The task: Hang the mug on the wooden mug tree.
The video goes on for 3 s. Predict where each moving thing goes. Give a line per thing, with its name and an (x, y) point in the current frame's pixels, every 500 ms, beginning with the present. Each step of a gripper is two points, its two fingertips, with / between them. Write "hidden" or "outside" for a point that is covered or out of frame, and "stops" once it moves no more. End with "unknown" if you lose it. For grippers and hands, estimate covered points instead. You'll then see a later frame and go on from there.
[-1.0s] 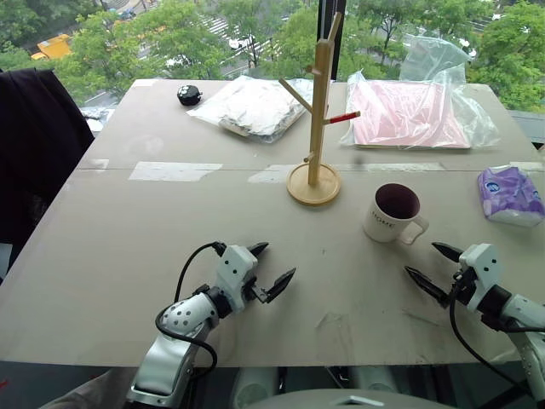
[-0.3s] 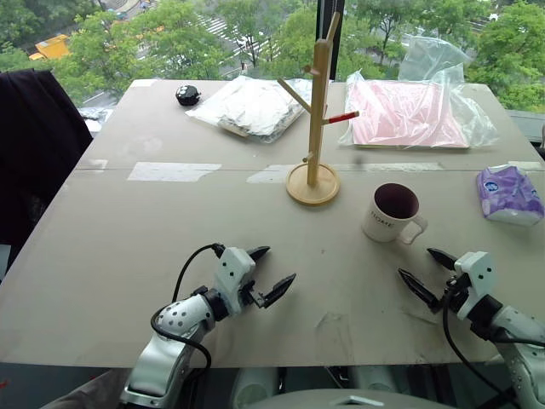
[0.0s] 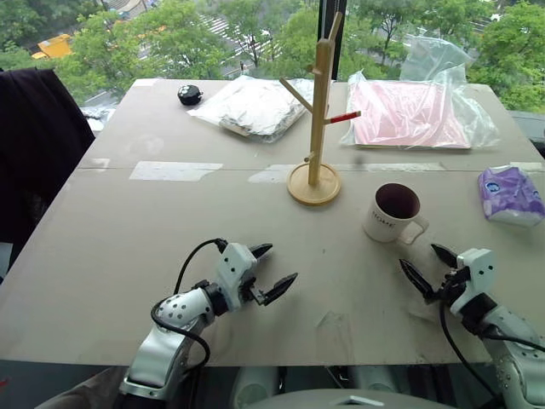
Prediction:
white mug with dark interior: (393, 213) (393, 213) (392, 228) (381, 195) (386, 142) (352, 141) (330, 151)
left gripper: (273, 245)/(298, 273) (306, 233)/(320, 277) (308, 230)/(324, 273) (293, 197)/(322, 227) (274, 172)/(310, 199) (283, 162)/(321, 189) (288, 154)/(328, 179)
right gripper: (431, 244)/(399, 259) (437, 222)/(401, 228) (414, 226)/(406, 231) (399, 171)/(398, 178) (395, 107)/(394, 114) (358, 105)/(357, 112) (352, 80)/(347, 126)

